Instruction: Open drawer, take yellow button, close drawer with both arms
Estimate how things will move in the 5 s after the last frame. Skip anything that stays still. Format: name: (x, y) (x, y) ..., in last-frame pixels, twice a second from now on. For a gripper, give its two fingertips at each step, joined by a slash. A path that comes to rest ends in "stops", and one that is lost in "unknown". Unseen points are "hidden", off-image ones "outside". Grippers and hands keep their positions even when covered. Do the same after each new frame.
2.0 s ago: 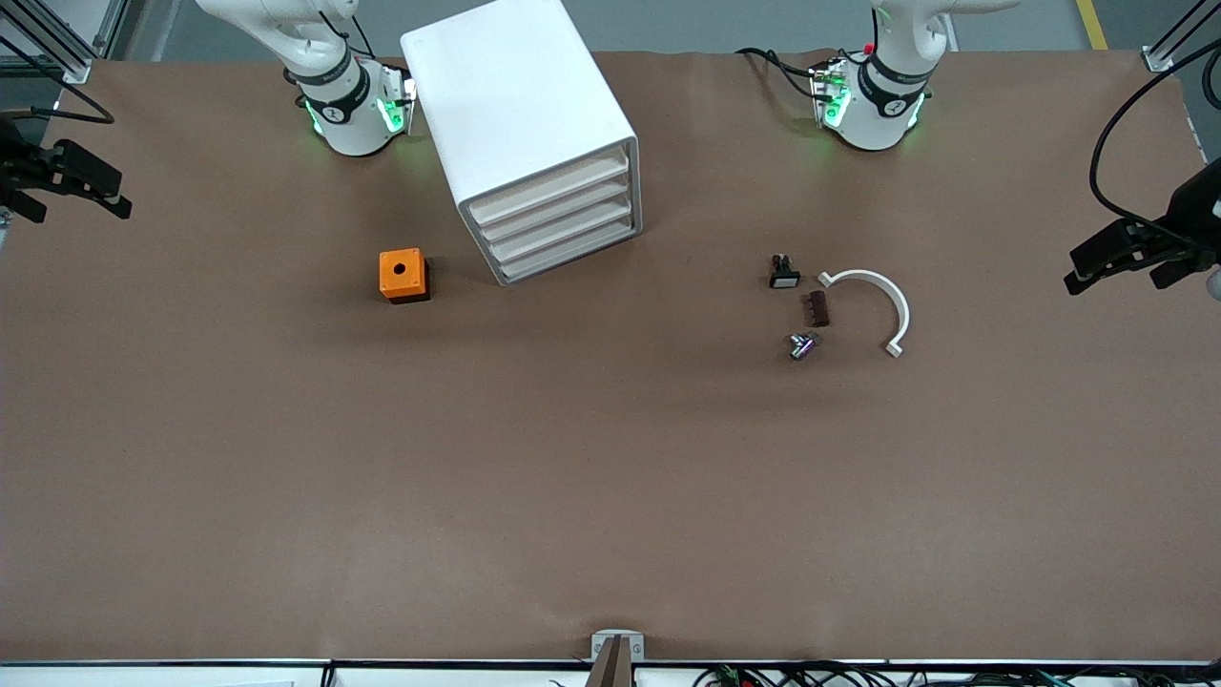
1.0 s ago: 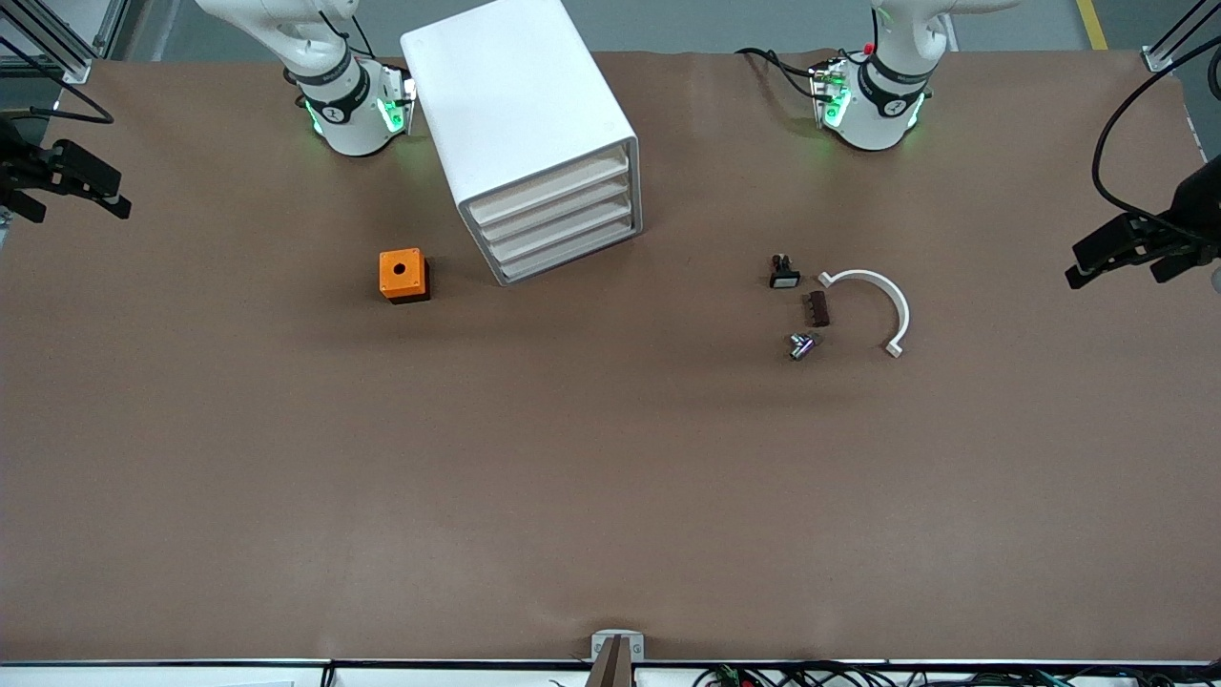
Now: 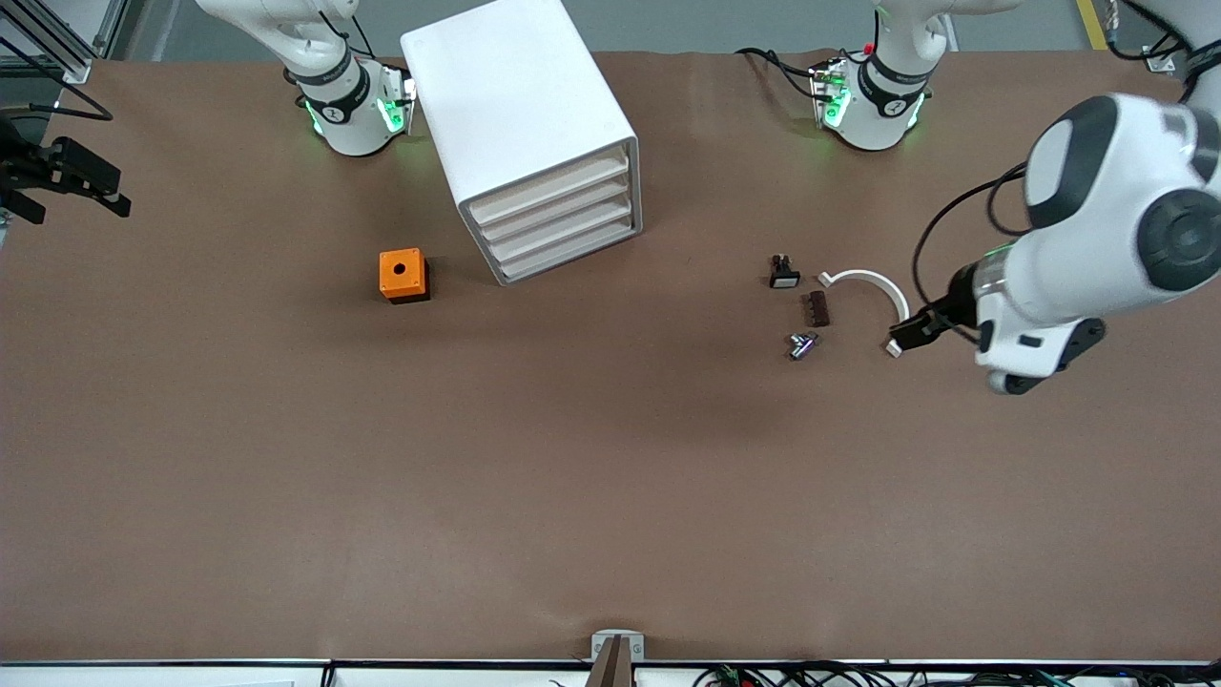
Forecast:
white top drawer: (519, 120) (519, 120) (519, 120) (519, 120) (519, 120) (519, 120) (519, 120) (519, 121) (520, 123) (535, 153) (561, 203)
robot's left gripper: (896, 332)/(948, 295) (810, 329)/(845, 278) (728, 305)/(744, 249) (677, 285)/(680, 235) (645, 267)/(647, 226) (613, 234)/(611, 199) (587, 195)/(586, 170) (585, 172)/(584, 159) (584, 163)/(584, 159) (598, 189)/(597, 186) (627, 243)/(627, 238)
robot's right gripper: (46, 217)/(125, 210) (49, 215)/(127, 208) (52, 215)/(129, 208) (52, 215)/(129, 208) (52, 215)/(129, 208) (52, 215)/(130, 208) (52, 215)/(130, 208) (52, 215)/(130, 208) (46, 216)/(125, 209) (69, 238)/(144, 231) (97, 282)/(166, 276)

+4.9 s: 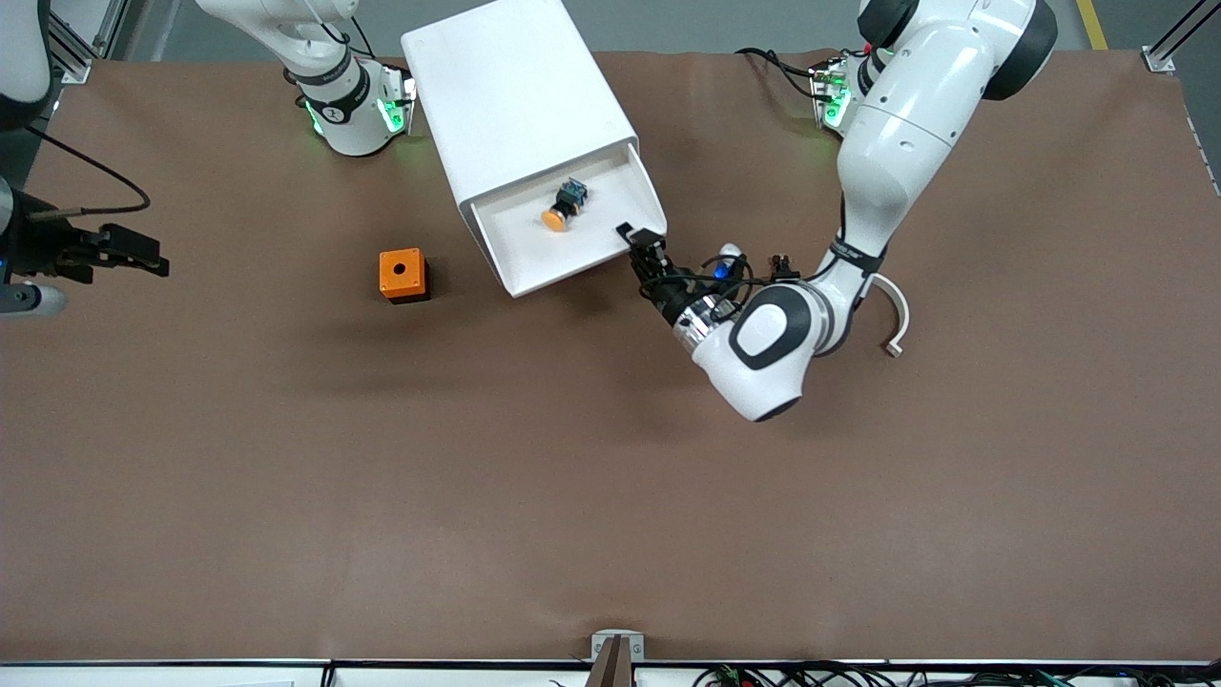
white top drawer: (555, 193) (574, 229) stops
yellow push button: (565, 204) (582, 237) (581, 238) (580, 239) (580, 239) (580, 239) (580, 239) (580, 239) (580, 239) (574, 248) (469, 294)
robot's left gripper: (620, 229)/(619, 224) (637, 262)/(637, 256) (639, 280)/(639, 253) (652, 325)/(665, 275) (685, 358)/(714, 304) (685, 393)/(724, 348) (675, 421)/(717, 382) (672, 419)/(722, 387) (671, 418)/(721, 385) (659, 399)/(707, 367) (651, 390)/(697, 355)
robot's right gripper: (93, 275)/(163, 268) (96, 282)/(164, 279) (200, 262)/(264, 279) (345, 234)/(405, 261) (462, 207)/(516, 238) (535, 195)/(584, 224) (559, 213)/(606, 241) (560, 217)/(608, 244) (568, 228)/(599, 245) (569, 240)/(591, 252) (452, 280)/(478, 290)

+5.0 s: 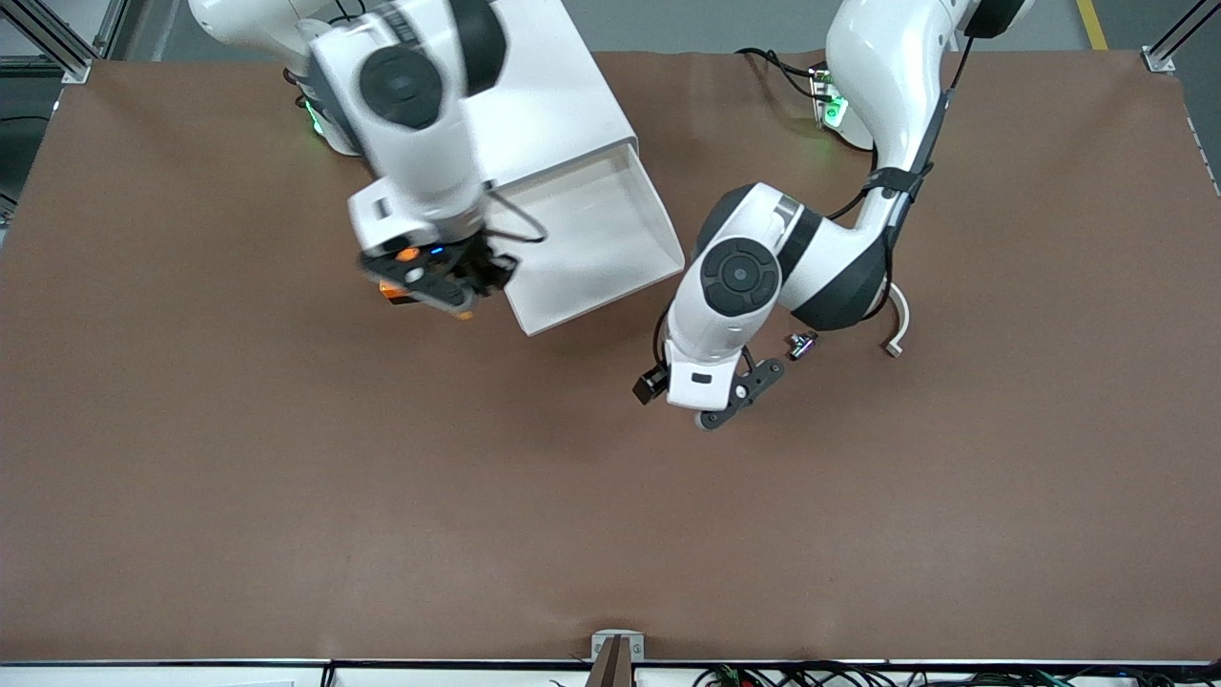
white top drawer: (574, 229) (574, 229) (573, 228) (564, 219) (546, 189) (528, 147) (520, 123) stops
yellow push button: (469, 294) (320, 337) (209, 368) (186, 370) (196, 368) (205, 379) (207, 388) stops
robot's left gripper: (651, 390)/(697, 355) (614, 357)/(663, 327) (600, 343)/(650, 315) (573, 316)/(624, 292) (546, 285)/(599, 265) (527, 256)/(580, 241) (517, 234)/(569, 222) (516, 231)/(567, 219) (514, 226)/(565, 213) (544, 280)/(597, 259) (652, 364)/(701, 326)
robot's right gripper: (452, 280)/(478, 290) (282, 322)/(310, 329) (195, 354)/(221, 356) (183, 358)/(206, 360) (192, 357)/(214, 359) (202, 368)/(223, 369) (199, 382)/(220, 382) (181, 381)/(221, 381) (94, 357)/(152, 354) (82, 309)/(151, 312) (96, 305)/(168, 305)

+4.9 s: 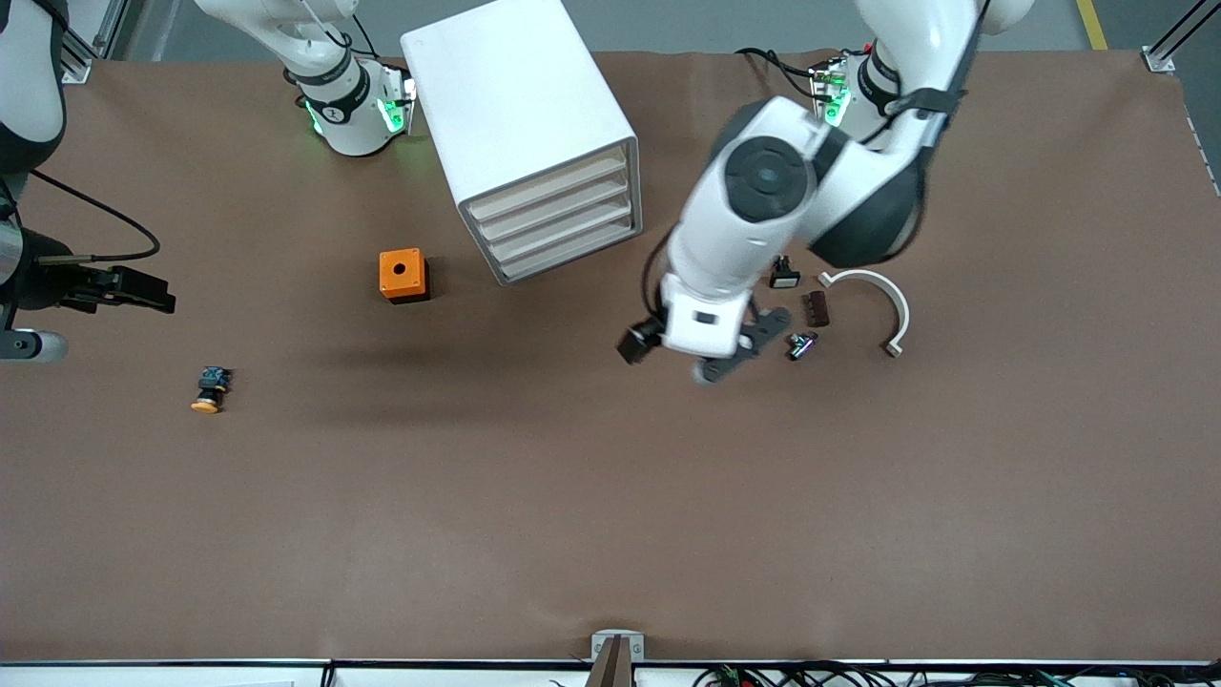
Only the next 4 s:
robot's left gripper: (633, 354)/(683, 319) (766, 400)/(805, 350) (823, 410)/(856, 354) (871, 378)/(924, 347) (956, 341)/(1016, 331) (1017, 311)/(1088, 306) (1040, 298)/(1112, 295) (1045, 292)/(1122, 290) (1058, 266)/(1137, 265)
robot's right gripper: (97, 305)/(169, 305) (95, 303)/(166, 305) (59, 281)/(136, 284) (34, 254)/(114, 257) (46, 230)/(124, 233) (62, 210)/(137, 212) (64, 212)/(138, 214) (41, 215)/(116, 217) (53, 217)/(130, 217)

